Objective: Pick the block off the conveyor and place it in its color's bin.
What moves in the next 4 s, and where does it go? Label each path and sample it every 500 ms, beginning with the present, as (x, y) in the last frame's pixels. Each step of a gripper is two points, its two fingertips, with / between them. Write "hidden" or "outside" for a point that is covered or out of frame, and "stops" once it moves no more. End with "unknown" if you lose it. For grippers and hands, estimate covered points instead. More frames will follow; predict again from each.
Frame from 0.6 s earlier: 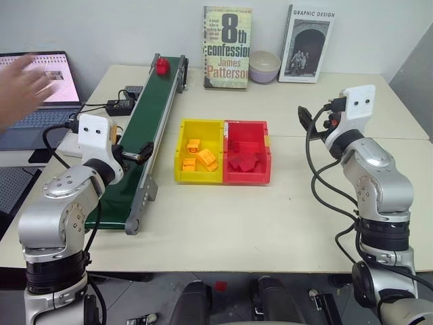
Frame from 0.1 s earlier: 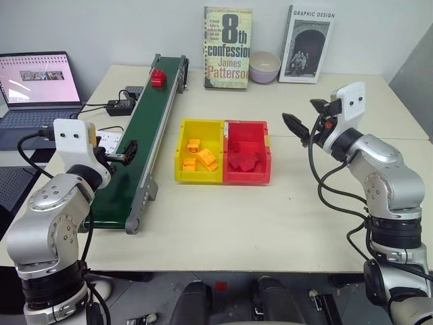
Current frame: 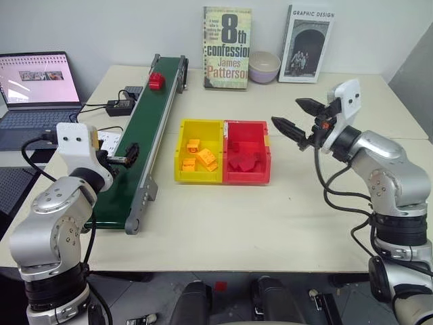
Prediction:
red toy block: (156, 81) (150, 96) (143, 112) (135, 132) (126, 152) (128, 149) (180, 128) (240, 138) (244, 152)
left gripper: (136, 145)/(101, 142) (140, 144)/(107, 141) (145, 144)/(113, 140) (145, 147)/(114, 144) (142, 153)/(114, 150) (142, 147)/(119, 144) (193, 130)/(176, 123) (252, 137)/(243, 123) (257, 140)/(246, 121)
right gripper: (271, 118)/(296, 100) (254, 135)/(272, 110) (237, 152)/(248, 119) (234, 159)/(243, 124) (234, 162)/(243, 126) (241, 155)/(252, 121) (257, 155)/(275, 124) (271, 149)/(294, 124) (273, 148)/(297, 123)

